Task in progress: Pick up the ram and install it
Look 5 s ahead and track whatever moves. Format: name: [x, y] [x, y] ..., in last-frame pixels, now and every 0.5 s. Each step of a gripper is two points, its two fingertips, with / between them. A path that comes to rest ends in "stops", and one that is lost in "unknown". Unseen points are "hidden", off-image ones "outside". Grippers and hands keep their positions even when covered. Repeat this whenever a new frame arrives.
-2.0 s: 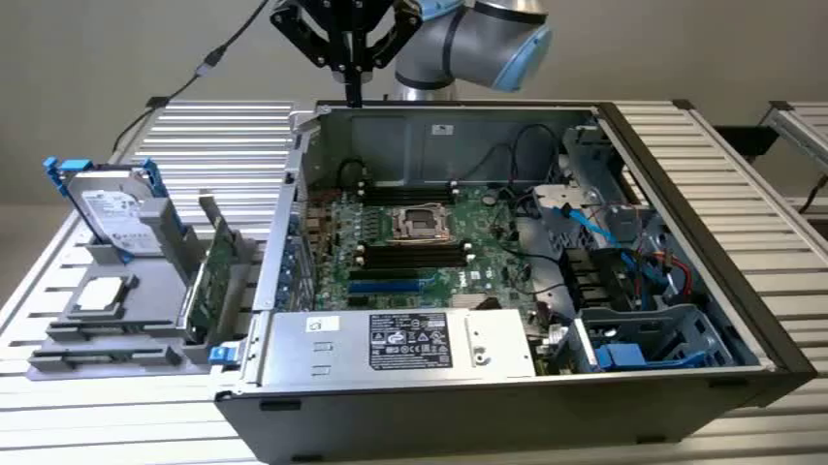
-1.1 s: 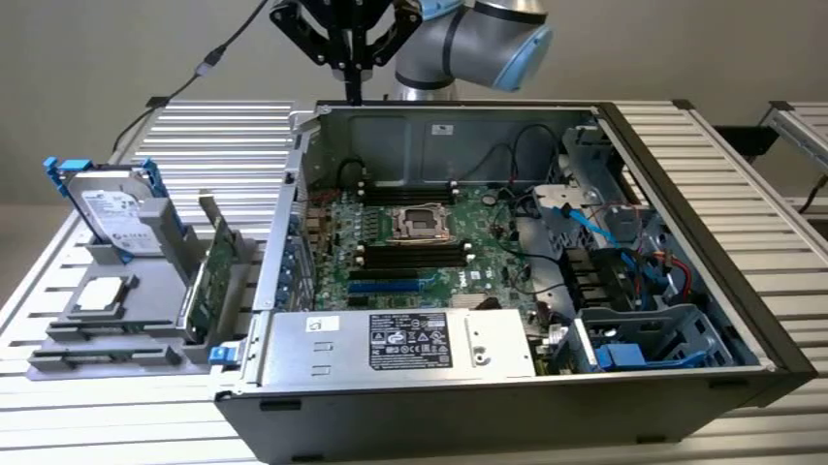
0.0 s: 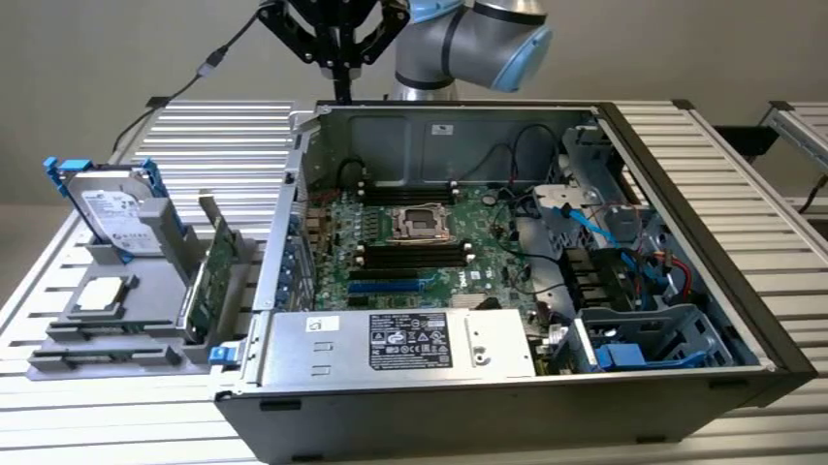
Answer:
gripper: [342, 97]/[341, 97] [318, 98]/[318, 98] [294, 103]/[294, 103] [271, 110]/[270, 110] [252, 118]/[252, 118] [237, 126]/[237, 126] [221, 135]/[221, 135] [206, 143]/[206, 143] [194, 150]/[193, 150] [184, 156]/[184, 156] [176, 161]/[175, 161]

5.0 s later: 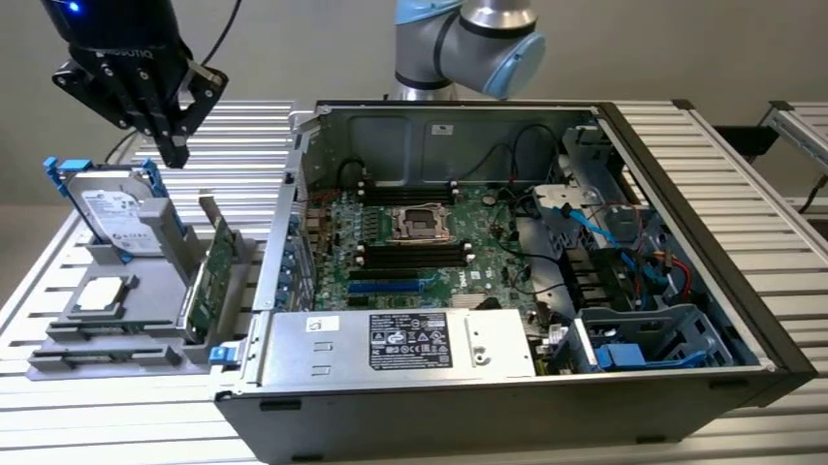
gripper: [176, 161]/[175, 161] [166, 168]/[166, 168] [149, 175]/[148, 175] [132, 183]/[132, 183] [119, 190]/[118, 190] [108, 198]/[107, 198] [96, 206]/[95, 206] [83, 216]/[83, 216] [69, 229]/[68, 229] [57, 241]/[57, 241] [53, 250]/[52, 250]

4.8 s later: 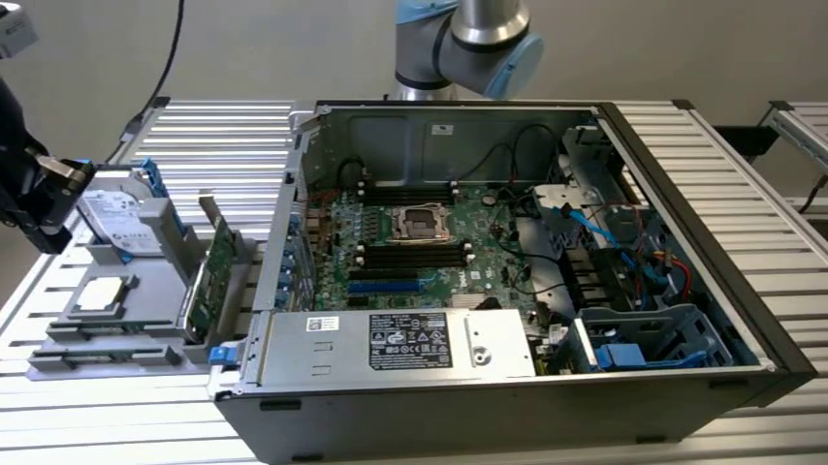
gripper: [55, 247]/[54, 247] [50, 253]/[49, 253] [49, 253]/[48, 253] [49, 253]/[48, 253] [49, 253]/[49, 253] [49, 255]/[48, 255] [47, 257]/[47, 257] stops

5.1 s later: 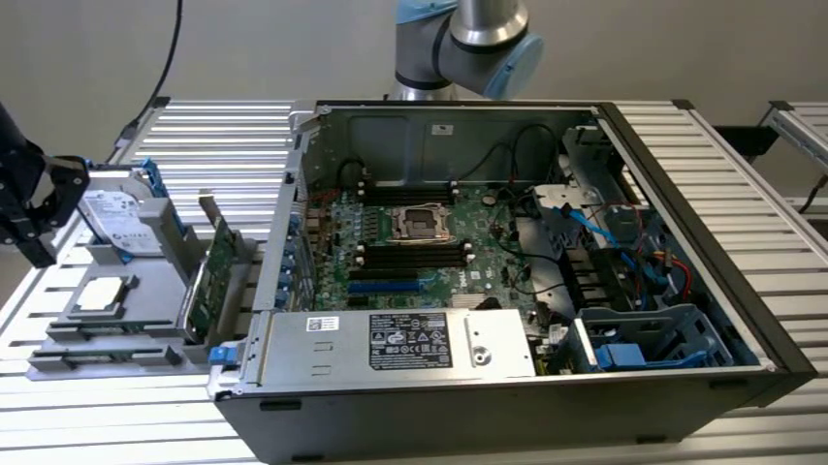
gripper: [44, 260]/[43, 260] [42, 261]/[41, 262] [41, 263]/[40, 264] [41, 266]/[40, 266] [43, 269]/[42, 270] [47, 274]/[46, 274] [51, 279]/[50, 279] [55, 284]/[55, 285] [60, 289]/[59, 290] [64, 294]/[64, 295] [68, 298]/[68, 299]

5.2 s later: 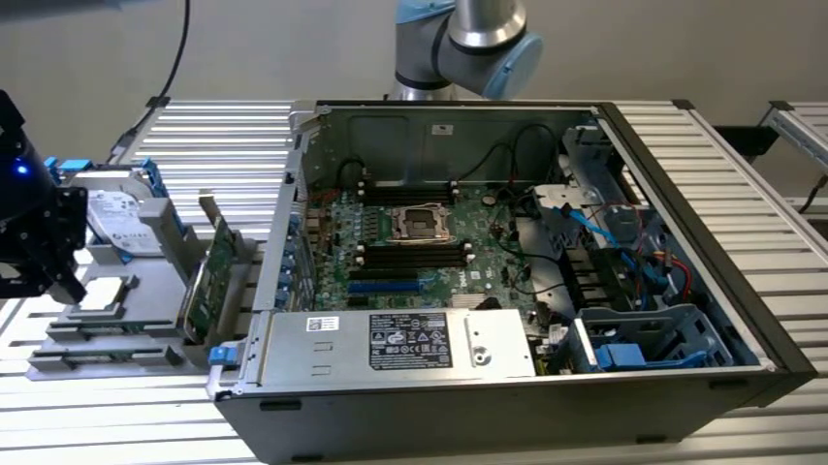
gripper: [70, 300]/[70, 300] [73, 302]/[72, 303] [73, 302]/[71, 304] [78, 294]/[67, 313] [80, 298]/[66, 321] [81, 305]/[67, 327] [86, 310]/[73, 332] [90, 315]/[78, 337] [95, 319]/[83, 342] [99, 324]/[88, 346] [103, 328]/[93, 350]

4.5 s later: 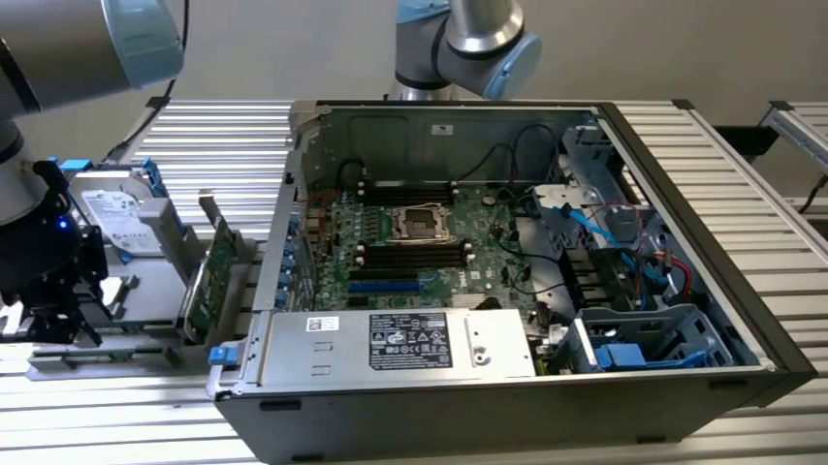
gripper: [99, 324]/[88, 346] [103, 328]/[93, 350] [105, 333]/[95, 355] [105, 337]/[96, 359] [108, 342]/[98, 364] [111, 346]/[103, 368] [113, 348]/[105, 370] [113, 348]/[105, 369] [112, 352]/[106, 366] stops

